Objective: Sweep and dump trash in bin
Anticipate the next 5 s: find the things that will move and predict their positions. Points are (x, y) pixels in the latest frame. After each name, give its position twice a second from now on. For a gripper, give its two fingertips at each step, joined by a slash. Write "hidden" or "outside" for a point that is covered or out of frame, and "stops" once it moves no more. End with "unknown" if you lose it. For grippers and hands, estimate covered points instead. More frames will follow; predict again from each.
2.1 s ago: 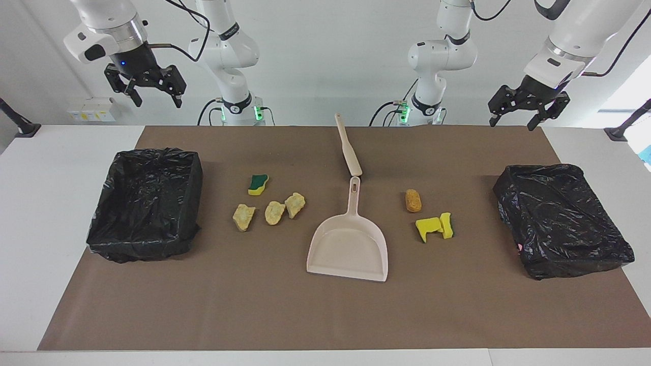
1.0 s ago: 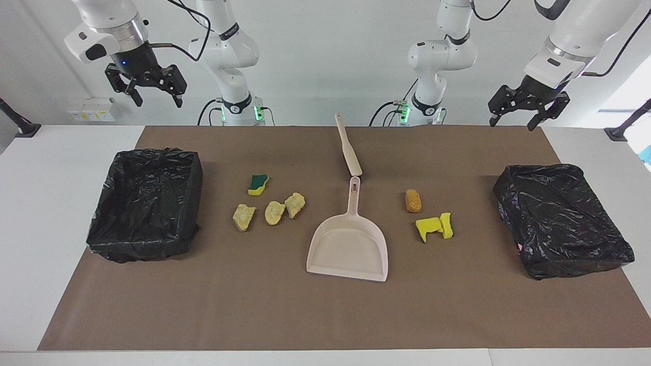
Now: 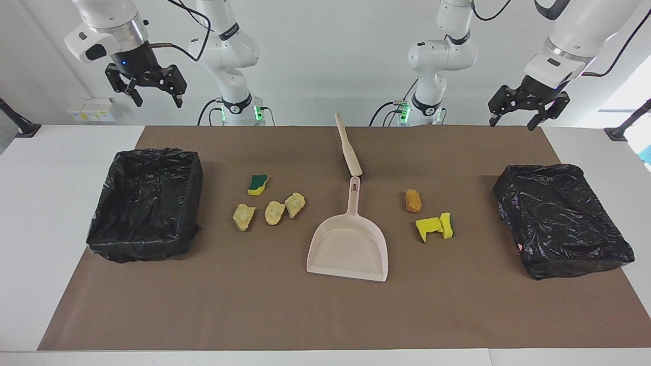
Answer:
robot's left gripper: (494, 125)/(529, 128) (494, 125)/(529, 128) (488, 122)/(523, 126) (483, 141)/(521, 145) (449, 159)/(485, 163) (408, 143)/(439, 145) (384, 130)/(413, 131) (358, 132)/(384, 130) (336, 132)/(360, 129) (330, 133)/(353, 131) (332, 136)/(351, 133)

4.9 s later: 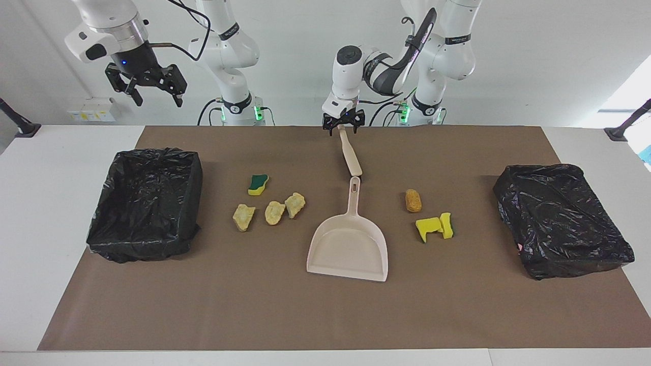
beige dustpan: (348, 244) (348, 244) (348, 244) (348, 244) (348, 244) (348, 244) (348, 244) (348, 244) (351, 243) (347, 239) (329, 216)
beige hand brush: (349, 149) (350, 150) (367, 154) (421, 158) (481, 185) (506, 202) (509, 204) (511, 204) (511, 204) (511, 204) (504, 208)
robot's left gripper: (330, 135)/(353, 132) (341, 135)/(348, 134) (360, 131)/(367, 131) (415, 128)/(423, 128) (475, 154)/(483, 155) (506, 172)/(515, 174) (507, 176)/(515, 178) (507, 176)/(516, 178) (507, 176)/(516, 178) (507, 176)/(516, 178) (490, 182)/(498, 182)
robot's right gripper: (142, 104)/(179, 105) (143, 104)/(180, 105) (149, 111)/(186, 111) (203, 146)/(238, 148) (279, 176)/(311, 180) (328, 191)/(356, 193) (339, 198)/(364, 199) (344, 197)/(360, 198) (346, 198)/(357, 198) (339, 190)/(349, 190) (299, 173)/(308, 169)

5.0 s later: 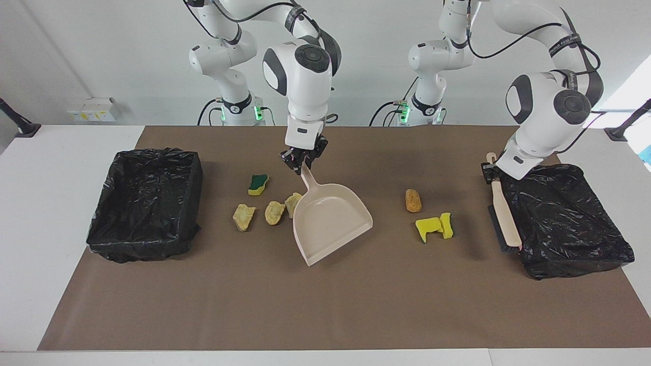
beige dustpan: (329, 216) (326, 212) (331, 207) (339, 207) stops
beige hand brush: (503, 208) (471, 208) (445, 206) (421, 201) (393, 194) (402, 188) (422, 180) (413, 178) (394, 183) (375, 187) (401, 189)
yellow sponge piece: (428, 228) (428, 228) (416, 226) (390, 222) (353, 215) (336, 211) (336, 211) (337, 213) (339, 216) stops
green and yellow sponge piece: (447, 226) (447, 226) (433, 223) (409, 219) (380, 214) (390, 211) (412, 206) (406, 203) (389, 205) (372, 207) (376, 211)
orange-brown nugget: (413, 200) (413, 200) (413, 200) (406, 198) (388, 192) (382, 193) (384, 196) (375, 195) (358, 194) (342, 192) (342, 192)
robot's left gripper: (489, 182)/(497, 182) (456, 181)/(464, 181) (438, 180)/(446, 180) (415, 177)/(422, 178) (385, 170)/(392, 171) (387, 166)/(394, 166) (417, 154)/(424, 153) (394, 157)/(400, 156) (370, 160)/(376, 159) (364, 162)/(371, 163) (397, 167)/(403, 167)
robot's right gripper: (298, 173)/(307, 169) (284, 183)/(289, 176) (287, 188)/(290, 180) (299, 191)/(302, 183) stops

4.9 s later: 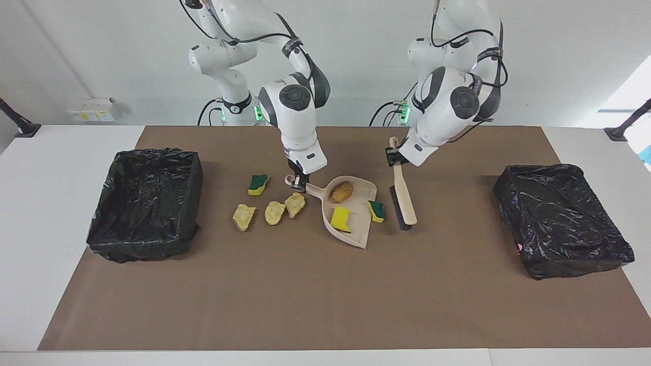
beige hand brush: (402, 189) (393, 189) (374, 183) (382, 178) (374, 170) (372, 155) (379, 139) (398, 146) (412, 152) (418, 155) (418, 155)
green and yellow sponge piece: (376, 211) (374, 211) (357, 202) (366, 202) (361, 194) (357, 191) (358, 192) (358, 192) (360, 193) (364, 190) (359, 188)
robot's left gripper: (391, 166)/(398, 165) (386, 165)/(393, 165) (371, 158)/(378, 159) (380, 153)/(387, 154) (372, 148)/(379, 149) (373, 128)/(380, 129) (380, 112)/(387, 113) (395, 116)/(402, 117) (408, 125)/(415, 125) stops

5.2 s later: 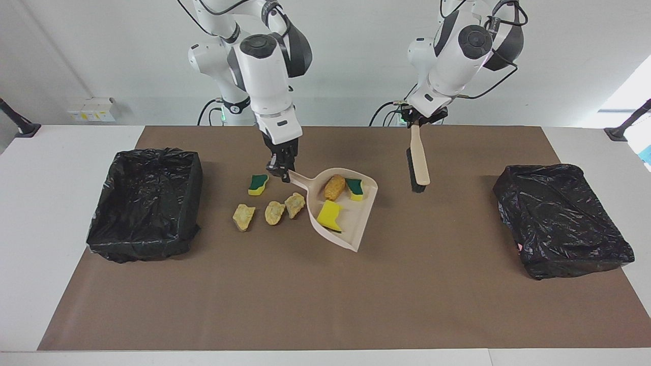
beige dustpan: (337, 205) (269, 229) (181, 243) (151, 213) (135, 179) (116, 167) (102, 155) (112, 154) (180, 173) (237, 201) (291, 229)
beige hand brush: (418, 155) (400, 156) (358, 160) (349, 163) stops
yellow sponge piece: (330, 216) (253, 239) (162, 251) (139, 222) (131, 189) (128, 184) (148, 187) (133, 192) stops
green and yellow sponge piece: (354, 189) (300, 216) (221, 235) (187, 203) (170, 170) (164, 166) (174, 178) stops
orange-brown nugget: (335, 187) (274, 209) (198, 223) (165, 195) (148, 164) (149, 162) (168, 171) (174, 171) stops
robot's left gripper: (409, 127)/(417, 127) (391, 131)/(399, 131) (351, 138)/(357, 138) (342, 141)/(349, 141) (346, 144)/(353, 144) (343, 144)/(356, 144) (351, 151)/(375, 149) (408, 146)/(435, 146) (469, 142)/(498, 144) (484, 152)/(517, 154) (484, 152)/(517, 154)
robot's right gripper: (284, 181)/(288, 174) (220, 189)/(230, 182) (152, 192)/(164, 187) (109, 174)/(120, 167) (78, 147)/(87, 140) (61, 141)/(67, 133) (41, 132)/(45, 122) (35, 120)/(40, 111) (119, 134)/(127, 127) (206, 150)/(217, 147) (282, 173)/(293, 172)

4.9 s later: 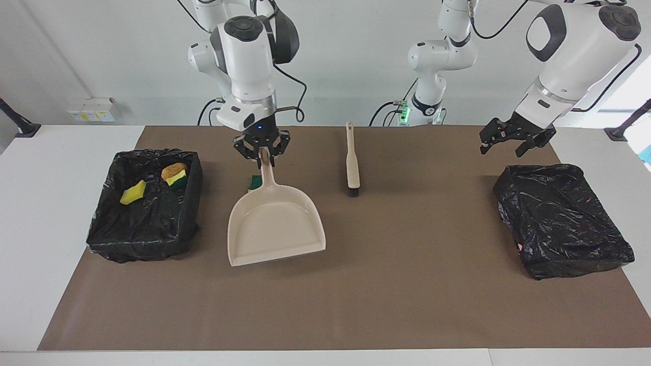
beige dustpan: (275, 222) (335, 250) (350, 256) (355, 258) (355, 258) (355, 258) (355, 258) (355, 258) (355, 258) (348, 258) (378, 251)
robot's left gripper: (484, 152)/(517, 154) (488, 155)/(522, 157) (497, 135)/(532, 137) (497, 136)/(533, 138) (476, 150)/(511, 152) (410, 178)/(443, 180) (349, 205)/(379, 207) (335, 204)/(362, 206) (340, 204)/(364, 206) (350, 206)/(360, 208) (389, 193)/(399, 197)
robot's right gripper: (259, 167)/(271, 165) (328, 196)/(338, 196) (349, 208)/(363, 208) (330, 176)/(361, 175) (302, 143)/(334, 143) (288, 135)/(317, 134) (286, 134)/(314, 133) (285, 134)/(314, 133) (285, 134)/(314, 133) (285, 134)/(314, 133) (299, 134)/(327, 132)

